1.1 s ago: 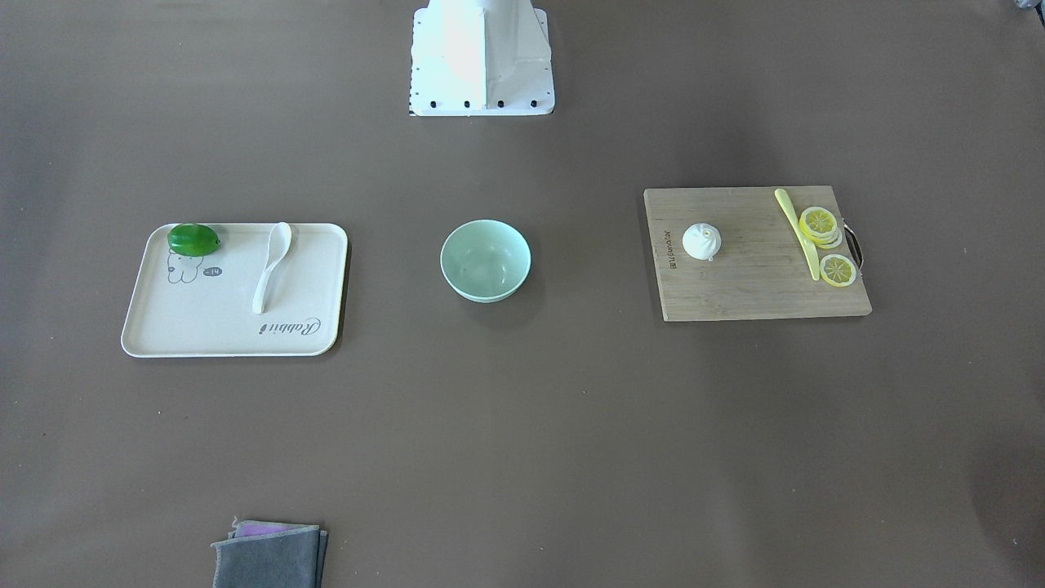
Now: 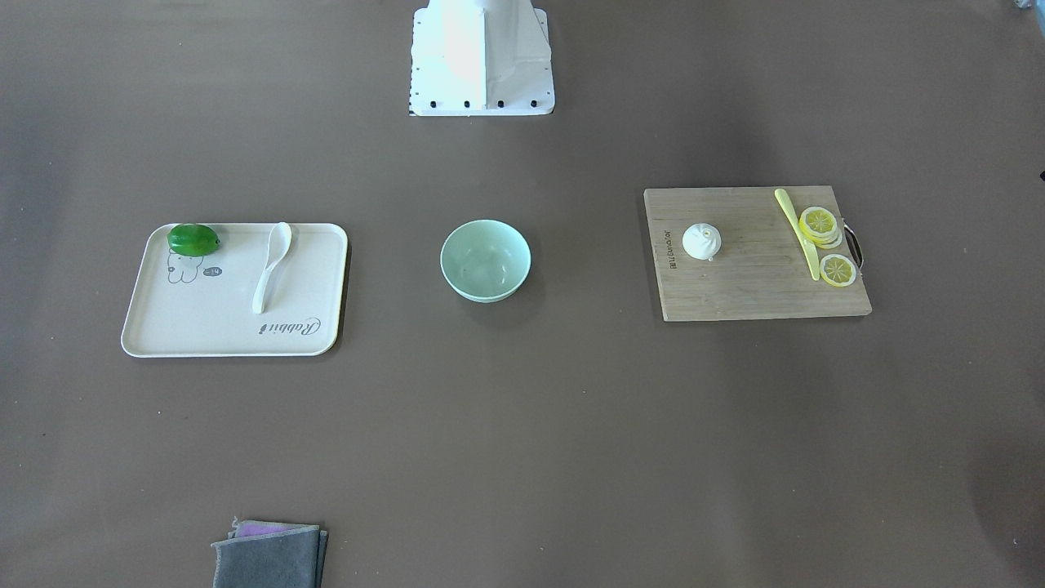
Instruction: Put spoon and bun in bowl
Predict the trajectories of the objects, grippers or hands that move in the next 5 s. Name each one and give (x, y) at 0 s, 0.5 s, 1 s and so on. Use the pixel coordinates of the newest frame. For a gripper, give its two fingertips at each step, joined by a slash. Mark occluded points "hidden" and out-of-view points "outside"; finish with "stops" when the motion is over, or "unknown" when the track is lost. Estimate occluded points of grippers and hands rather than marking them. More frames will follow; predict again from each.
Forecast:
white spoon: (271, 265) (271, 265) (271, 265) (271, 265) (271, 265) (271, 265) (271, 265) (331, 263) (391, 262) (444, 262) (456, 267)
white bun: (700, 242) (700, 242) (700, 242) (700, 242) (700, 242) (700, 242) (700, 242) (700, 242) (700, 242) (692, 241) (636, 240)
robot's left gripper: outside outside/(1039, 179) (1027, 215)/(972, 200) (943, 246)/(890, 234) (867, 268)/(814, 261) (848, 266)/(796, 261) (846, 261)/(793, 255) (818, 255)/(766, 249) (768, 252)/(719, 247) (735, 243)/(692, 237) (696, 240)/(680, 237)
robot's right gripper: outside outside (19, 278)/outside (213, 257)/(153, 260) (284, 251)/(231, 250) (298, 274)/(252, 269) (284, 278)/(268, 276) (315, 262)/(305, 261) (403, 261)/(393, 259) (454, 279)/(444, 277) (466, 293)/(445, 289)

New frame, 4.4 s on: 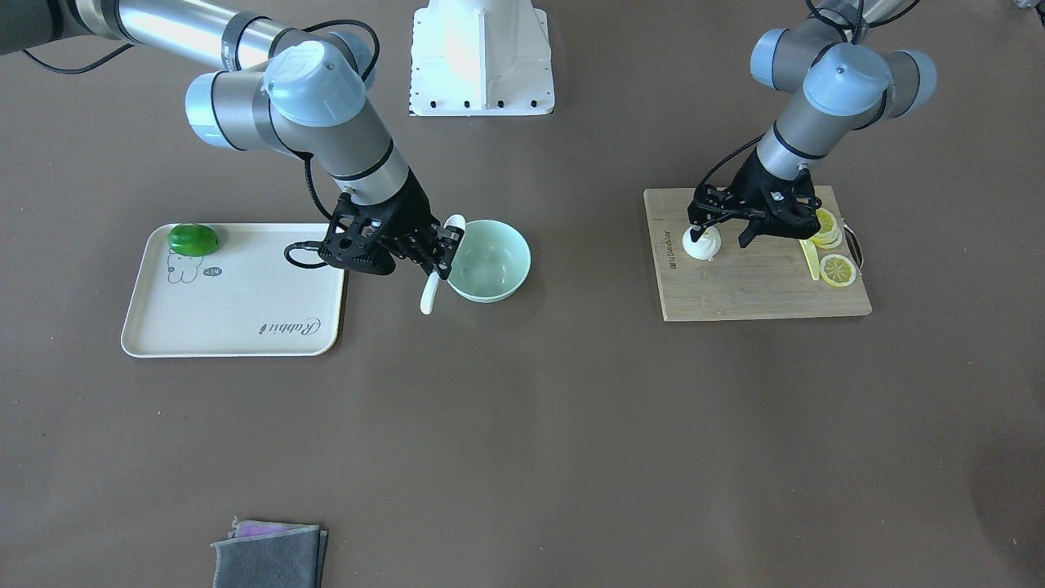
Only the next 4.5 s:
white spoon: (442, 261) (454, 266) (465, 272) (475, 276) stops
white bun: (700, 242) (644, 240) (589, 238) (536, 241) (508, 268) (500, 276) stops
robot's left gripper: (739, 244)/(694, 238) (701, 240)/(680, 236) (643, 238)/(637, 237) (537, 235)/(531, 234) (541, 245)/(502, 236) (733, 277)/(678, 262) (965, 279)/(902, 262) outside outside outside
robot's right gripper: (449, 276)/(439, 274) (465, 290)/(449, 288) (426, 292)/(371, 281) (296, 279)/(241, 273) (221, 281)/(167, 277) (121, 284)/(64, 283) outside outside outside outside

